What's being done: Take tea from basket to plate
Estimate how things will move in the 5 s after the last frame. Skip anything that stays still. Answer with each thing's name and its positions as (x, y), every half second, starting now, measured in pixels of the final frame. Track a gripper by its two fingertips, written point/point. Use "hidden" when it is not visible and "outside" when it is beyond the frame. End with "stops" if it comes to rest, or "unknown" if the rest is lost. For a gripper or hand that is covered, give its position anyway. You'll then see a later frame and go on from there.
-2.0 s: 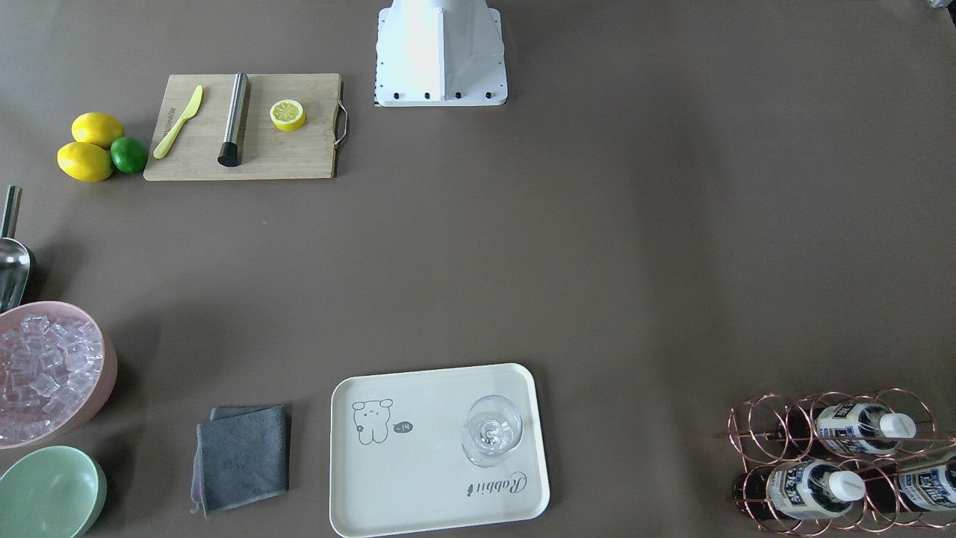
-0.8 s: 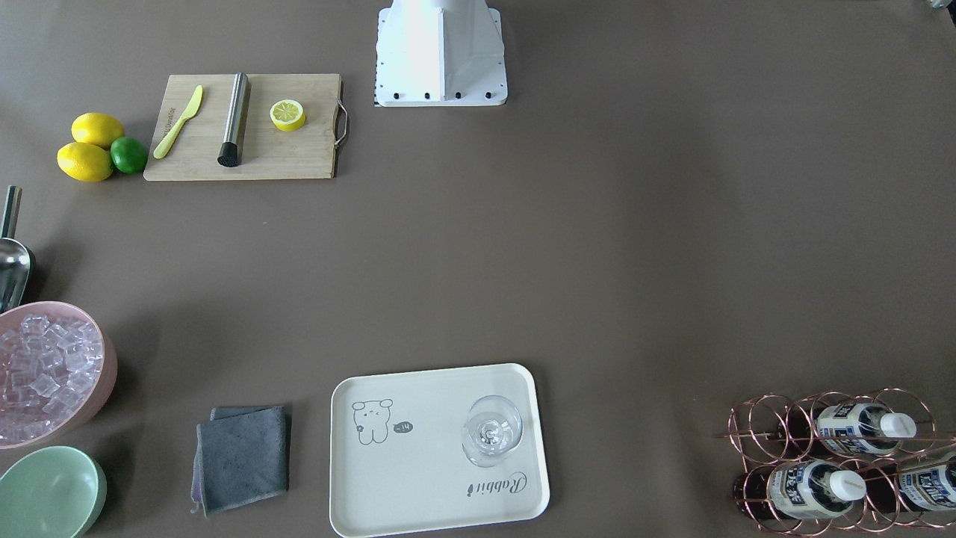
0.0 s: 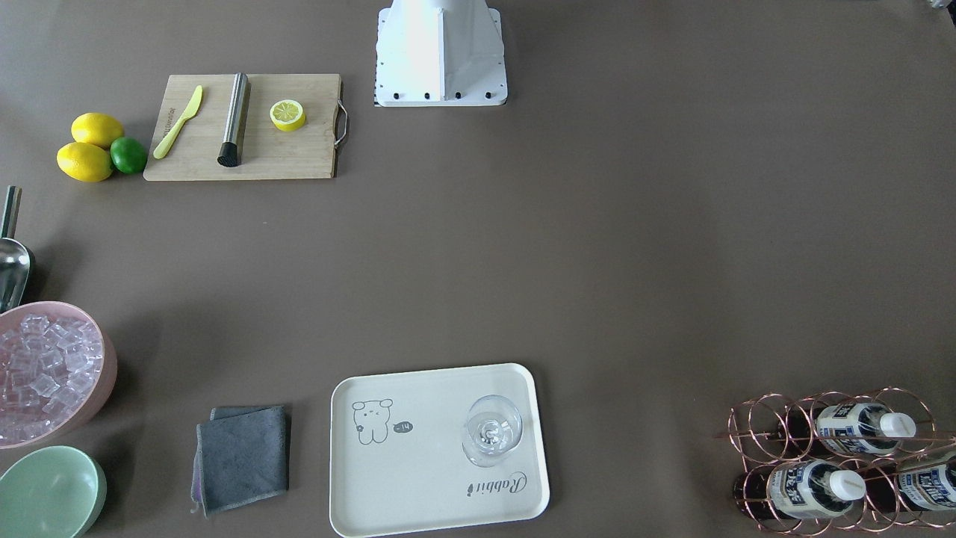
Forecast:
copper wire basket: (845, 460) (845, 460) (845, 460) (845, 460) (845, 460) (845, 460) (845, 460) (842, 446) (837, 430) (834, 402) (835, 329)
tea bottle with white cap: (798, 490) (798, 490) (798, 490) (798, 490) (798, 490) (798, 490) (798, 490) (796, 480) (793, 468) (793, 444) (798, 371)
tea bottle with white cap: (848, 427) (848, 427) (848, 427) (848, 427) (848, 427) (848, 427) (848, 427) (848, 413) (847, 396) (847, 368) (846, 293)
tea bottle with white cap: (922, 487) (922, 487) (922, 487) (922, 487) (922, 487) (922, 487) (922, 487) (922, 479) (922, 470) (922, 446) (922, 362)
robot's left gripper: outside outside outside outside/(954, 392) outside outside outside outside outside outside outside

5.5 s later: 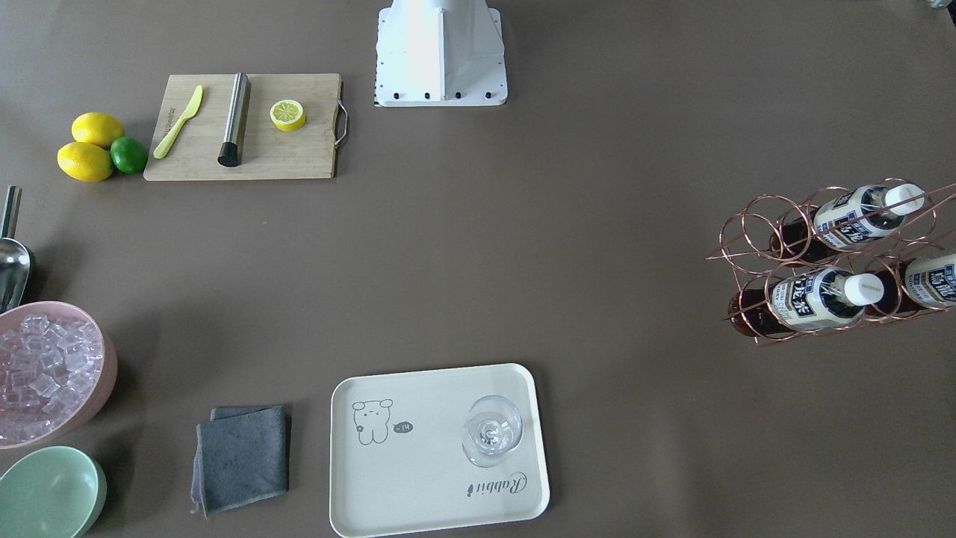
copper wire basket: (836, 260) (702, 243) (567, 226) (464, 204) (437, 209) (431, 218) (436, 209) (440, 199) (444, 198) (445, 216) (447, 222)
tea bottle with white cap: (804, 302) (659, 280) (514, 258) (406, 234) (379, 238) (373, 245) (377, 235) (382, 225) (386, 224) (389, 245) (391, 251)
tea bottle with white cap: (845, 223) (708, 208) (571, 193) (468, 175) (440, 181) (432, 188) (434, 179) (436, 170) (438, 168) (439, 185) (440, 191)
tea bottle with white cap: (922, 282) (783, 267) (644, 252) (534, 235) (506, 237) (499, 240) (501, 228) (503, 216) (506, 212) (510, 228) (512, 233)
robot's left gripper: outside (871, 166)/(855, 152) (644, 160)/(635, 146) (496, 145)/(492, 132) (452, 145)/(449, 132) (449, 147)/(445, 134) (439, 146)/(435, 133) (434, 154)/(430, 142) (438, 155)/(434, 142) (445, 150)/(441, 137) (446, 152)/(442, 139)
robot's right gripper: outside outside outside outside outside outside outside outside outside outside (24, 205)/outside

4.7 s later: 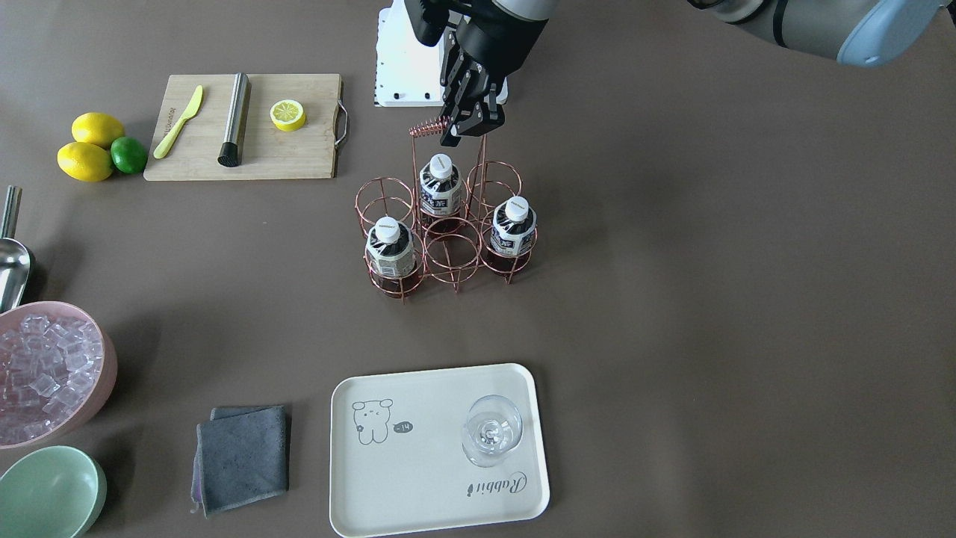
copper wire basket: (445, 223) (447, 222) (450, 222) (451, 221) (452, 221) (453, 221) (454, 222) (456, 223) (455, 222) (448, 212) (440, 203)
tea bottle with white cap: (390, 253) (391, 251) (392, 249) (393, 248) (394, 249) (394, 250) (397, 250) (402, 247) (402, 257) (379, 331) (356, 404)
robot's left gripper: (447, 151)/(443, 138) (446, 152)/(442, 139) (444, 150)/(440, 137) (448, 153)/(444, 140) (450, 153)/(446, 140) (450, 148)/(446, 135) (451, 150)/(447, 137) (454, 151)/(450, 138) (454, 150)/(451, 138) (453, 147)/(450, 135) (466, 136)/(461, 123)
robot's right gripper: outside (70, 201)/(8, 184) (199, 189)/(141, 169) (341, 214)/(285, 189) (404, 241)/(351, 214) (420, 231)/(377, 212) (400, 236)/(380, 226) (408, 221)/(387, 211) (403, 204)/(380, 191) (374, 293)/(349, 279) (353, 382)/(327, 373)

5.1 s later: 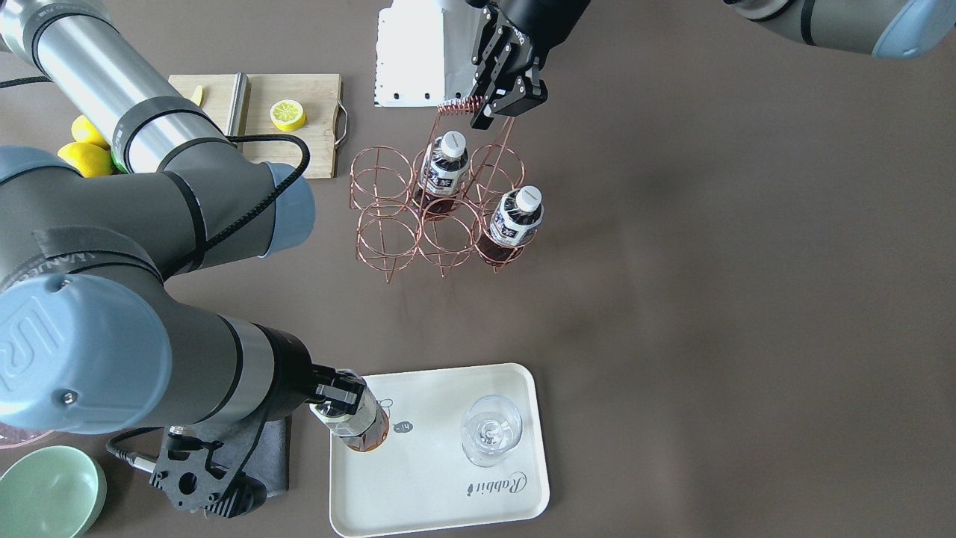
copper wire basket: (439, 202) (536, 227) (661, 267) (789, 307) (832, 352) (853, 398) (875, 444) (872, 447) (863, 445) (853, 451) (850, 453)
tea bottle with white cap: (353, 414) (361, 428) stops
tea bottle with white cap: (442, 173) (537, 194) (659, 230) (782, 268) (830, 313) (860, 360) (889, 408) (887, 412) (879, 412) (860, 416) (856, 418)
tea bottle with white cap: (509, 224) (617, 242) (745, 280) (873, 318) (910, 366) (924, 417) (938, 467) (934, 475) (928, 477) stops
robot's left gripper: (473, 135)/(468, 122) (573, 141)/(566, 127) (752, 178)/(739, 163) (926, 226)/(907, 211) outside outside outside outside outside outside outside
robot's right gripper: (353, 388)/(326, 379) (363, 404)/(337, 398) (373, 403)/(340, 397) (402, 377)/(329, 367) (329, 294)/(259, 291) (177, 212)/(109, 218) (2, 178)/outside outside outside outside outside

